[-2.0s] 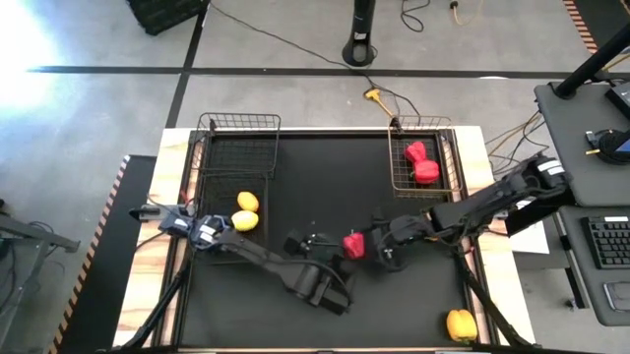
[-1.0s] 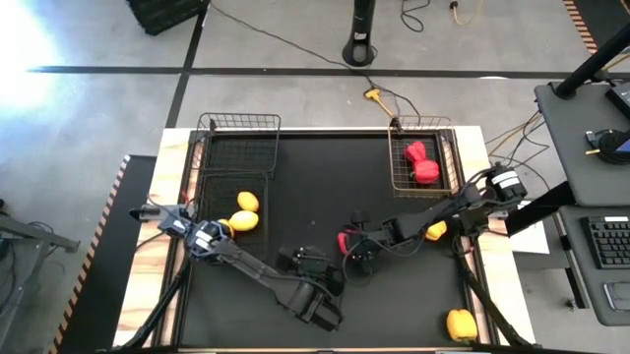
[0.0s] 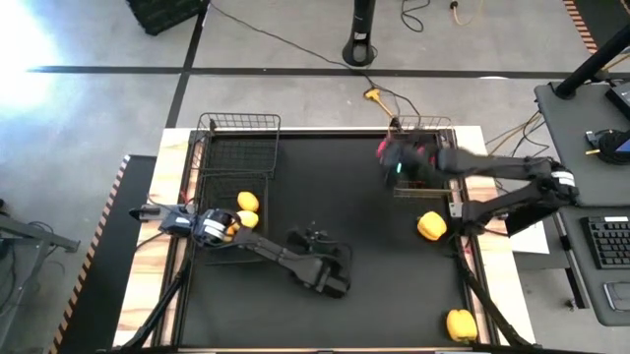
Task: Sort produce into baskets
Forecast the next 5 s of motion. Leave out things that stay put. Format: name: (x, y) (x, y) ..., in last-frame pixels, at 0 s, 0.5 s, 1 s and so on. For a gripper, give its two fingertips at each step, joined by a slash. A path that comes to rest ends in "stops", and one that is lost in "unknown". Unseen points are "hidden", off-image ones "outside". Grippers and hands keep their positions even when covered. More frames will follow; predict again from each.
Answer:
red bell pepper: (389, 151) (413, 145) (412, 157) (407, 164) (404, 172) hidden hidden (404, 171) stops
left gripper: (306, 229)/(329, 244) (289, 218)/(314, 230) (273, 203)/(296, 218) (270, 200)/(292, 217) (279, 199)/(301, 216) (294, 148)/(303, 181) (319, 159)/(322, 189) (344, 171)/(340, 196) (353, 203)/(348, 228) (362, 228)/(353, 252) (369, 236)/(361, 259)
right gripper: (391, 143)/(385, 162) (417, 138)/(406, 152) (417, 151)/(405, 164) (414, 157)/(399, 169) (419, 151)/(397, 164) (388, 178)/(395, 204) (402, 198)/(409, 223) (416, 218)/(422, 243) (417, 222)/(425, 247) (412, 218)/(424, 244) (415, 216)/(426, 243)

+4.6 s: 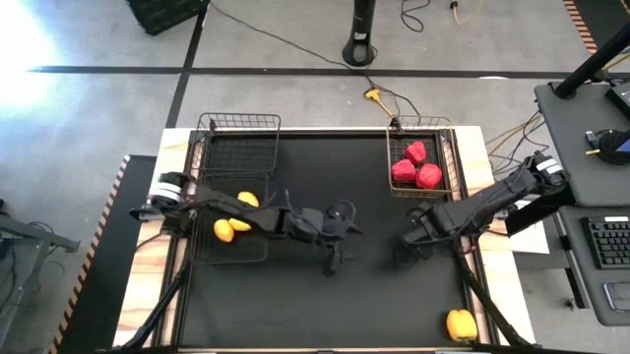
yellow bell pepper: hidden hidden (431, 226) (428, 226) (426, 226) (391, 224) (363, 220) (350, 218) stops
left gripper: (364, 232)/(354, 257) (370, 237)/(363, 260) (375, 241)/(369, 263) (375, 241)/(369, 263) (374, 241)/(368, 263) (353, 224)/(350, 247) (337, 214)/(337, 239) (326, 213)/(326, 239) (318, 208)/(318, 235) (322, 208)/(322, 234) (327, 209)/(327, 236)
right gripper: (411, 217)/(423, 244) (416, 215)/(427, 242) (421, 214)/(430, 241) (422, 215)/(429, 239) (423, 216)/(427, 238) (388, 214)/(392, 236) (361, 210)/(364, 232) (348, 207)/(351, 230) (344, 206)/(347, 231) (344, 203)/(347, 233) (351, 198)/(354, 230)

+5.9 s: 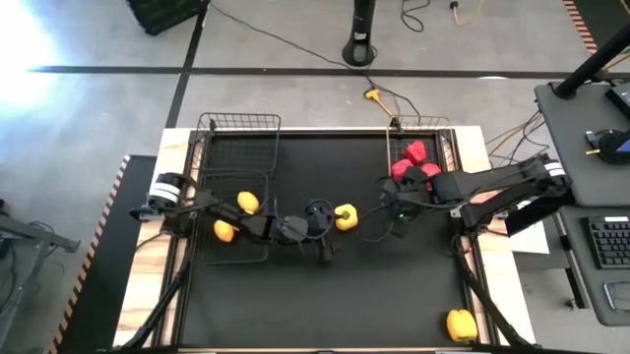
yellow bell pepper: (345, 217) (345, 217) (345, 217) (346, 217) (348, 217) (338, 188) (279, 143) (246, 137) (241, 145) (239, 148) hidden
left gripper: (340, 214)/(337, 245) (342, 209)/(342, 239) (346, 205)/(347, 233) (350, 206)/(349, 231) (350, 206)/(349, 229) (339, 176)/(340, 200) (276, 134)/(285, 154) (240, 133)/(255, 143) (234, 141)/(251, 151) (231, 140)/(256, 153) (259, 131)/(275, 154)
right gripper: (380, 181)/(382, 210) (387, 180)/(389, 210) (389, 181)/(390, 210) (389, 181)/(390, 210) (389, 181)/(390, 210) (390, 187)/(392, 215) (388, 199)/(391, 228) (385, 202)/(389, 230) (384, 204)/(389, 232) (384, 206)/(389, 235) (382, 228)/(390, 254)

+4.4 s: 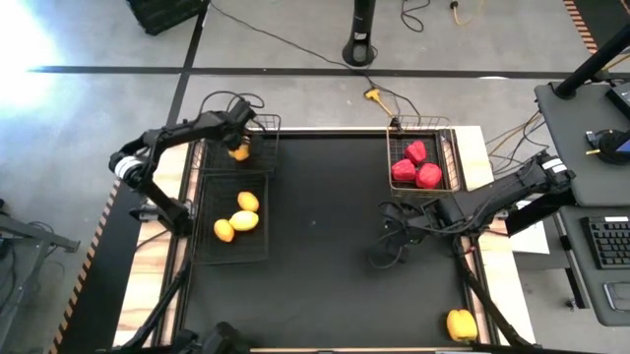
yellow bell pepper: (462, 325) (462, 325) (462, 325) (462, 325) (462, 325) (459, 329) (455, 334) (416, 311) (373, 281) (339, 228) hidden
left gripper: (227, 142)/(254, 152) (256, 133)/(273, 154) (283, 156)/(289, 186) (290, 182)/(294, 212) (290, 187)/(293, 216) (290, 189)/(292, 217) (289, 191)/(292, 218) (282, 199)/(284, 229) (275, 209)/(275, 240) (269, 210)/(269, 241) (277, 211)/(280, 241)
right gripper: (384, 204)/(389, 232) (383, 225)/(390, 251) (381, 269)/(395, 291) (412, 306)/(430, 328) (437, 316)/(455, 338) (443, 320)/(460, 340) (446, 325)/(462, 343) (409, 301)/(423, 320) (368, 271)/(377, 292) (336, 218)/(342, 240) (339, 222)/(344, 243)

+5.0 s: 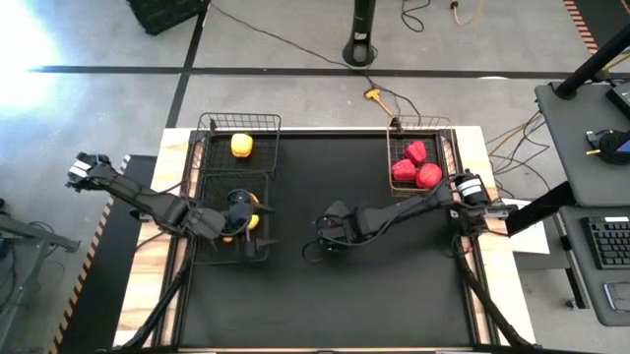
yellow bell pepper: hidden hidden hidden (345, 232) (307, 200) (269, 168) (230, 136) (224, 146) stops
left gripper: (276, 210)/(279, 241) (300, 214)/(301, 242) (324, 218)/(323, 242) (348, 221)/(345, 243) (307, 192)/(309, 209) (265, 162)/(274, 175) (223, 133)/(239, 142) (218, 140)/(244, 151) (241, 153)/(256, 177) (263, 189)/(265, 221) (262, 189)/(261, 221)
right gripper: (338, 220)/(343, 242) (352, 240)/(360, 262) (366, 260)/(378, 283) (380, 279)/(396, 303) (375, 271)/(390, 295) (370, 262)/(384, 287) (365, 254)/(378, 279) (348, 236)/(359, 262) (338, 227)/(346, 254) (334, 228)/(341, 249) (374, 223)/(378, 229)

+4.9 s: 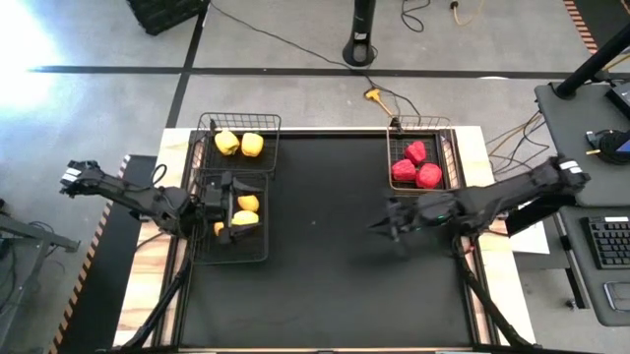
left gripper: (264, 191)/(263, 223) (254, 180)/(254, 211) (248, 181)/(249, 208) (248, 184)/(249, 210) (250, 185)/(252, 212) stops
right gripper: (368, 225)/(372, 231) (397, 215)/(400, 219) (403, 213)/(404, 217) (397, 208)/(398, 212) (396, 204)/(397, 207) (396, 206)/(397, 209) (402, 228)/(403, 232) (398, 227)/(399, 230) (397, 212)/(398, 215) stops

